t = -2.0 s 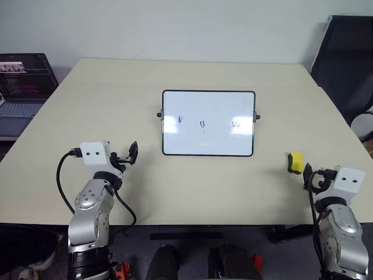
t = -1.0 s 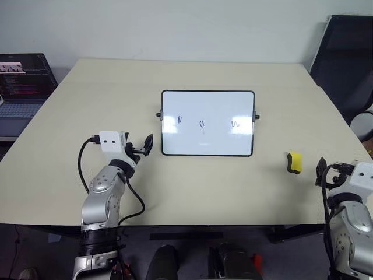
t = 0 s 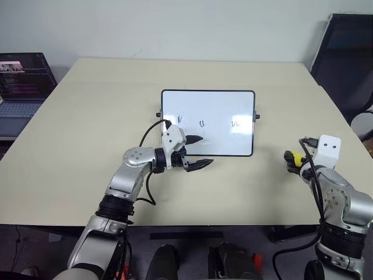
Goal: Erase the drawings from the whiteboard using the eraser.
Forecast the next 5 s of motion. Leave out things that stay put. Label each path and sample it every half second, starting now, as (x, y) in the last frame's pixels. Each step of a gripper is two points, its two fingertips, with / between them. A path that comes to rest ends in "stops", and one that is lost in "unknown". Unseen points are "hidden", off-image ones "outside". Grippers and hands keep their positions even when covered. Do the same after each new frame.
yellow and black eraser: (295, 163) (296, 162) (290, 146) (284, 131) (263, 113) (238, 111) (240, 124) (244, 136) (239, 114) (245, 129) (251, 140)
left gripper: (203, 138)/(214, 160) (205, 141)/(214, 163) (202, 136)/(214, 156) (199, 131)/(214, 149) (200, 127)/(217, 143) (201, 123)/(218, 139) (202, 123)/(219, 139) (202, 123)/(219, 139) (203, 122)/(220, 138) (191, 128)/(210, 143) (178, 136)/(198, 150)
right gripper: (286, 153)/(308, 156) (284, 158)/(305, 158) (279, 143)/(298, 143) (275, 128)/(290, 128) (255, 109)/(269, 110) (231, 108)/(244, 108) (233, 123)/(246, 121) (238, 134)/(251, 133) (232, 114)/(245, 111) (238, 129)/(251, 125) (244, 140)/(256, 136)

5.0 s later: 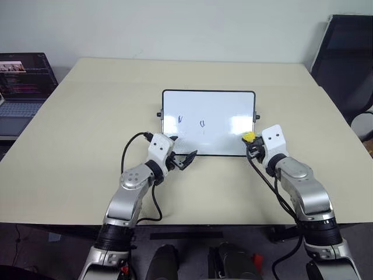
yellow and black eraser: (251, 140) (248, 149) (251, 146) (253, 142) (241, 131) (207, 118) (212, 124) (216, 129) (223, 133) (236, 134) (234, 132)
left gripper: (178, 136)/(198, 150) (174, 134)/(194, 148) (175, 133)/(195, 147) (175, 131)/(195, 146) (175, 131)/(194, 145) (174, 128)/(194, 141) (173, 128)/(193, 141) (173, 127)/(193, 140) (172, 128)/(192, 142) (171, 132)/(190, 145) (172, 131)/(191, 145)
right gripper: (244, 140)/(256, 136) (240, 151)/(250, 142) (242, 147)/(252, 139) (244, 143)/(254, 135) (232, 133)/(243, 125) (202, 121)/(212, 115) (206, 126)/(217, 120) (210, 132)/(221, 124) (216, 135)/(227, 127) (228, 135)/(239, 128) (225, 133)/(237, 126)

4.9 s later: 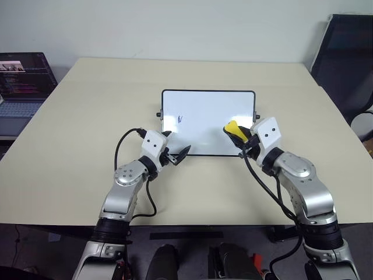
yellow and black eraser: (235, 132) (228, 130) (205, 118) (181, 107) (182, 115) (186, 109) (183, 130) (211, 123) (246, 130) (290, 148) (297, 154)
left gripper: (172, 131)/(191, 145) (171, 131)/(190, 144) (167, 129)/(187, 142) (158, 126)/(179, 139) (156, 128)/(177, 141) (157, 128)/(178, 140) (150, 127)/(172, 139) (157, 128)/(178, 140) (175, 124)/(194, 139) (226, 140)/(236, 161) (235, 147)/(242, 171)
right gripper: (227, 134)/(238, 126) (220, 132)/(231, 124) (197, 121)/(208, 114) (175, 111)/(185, 103) (177, 118)/(186, 111) (181, 113)/(191, 105) (178, 133)/(187, 125) (205, 126)/(215, 119) (239, 133)/(250, 126) (283, 148)/(296, 144) (289, 152)/(303, 149)

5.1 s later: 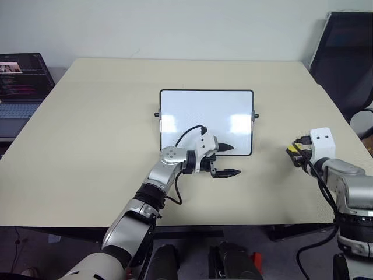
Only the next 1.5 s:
left gripper: (235, 148)/(241, 171) (234, 148)/(241, 171) (228, 142)/(236, 164) (203, 117)/(217, 136)
right gripper: (288, 153)/(302, 149) (288, 152)/(302, 149) (288, 149)/(310, 146) (304, 134)/(326, 136)

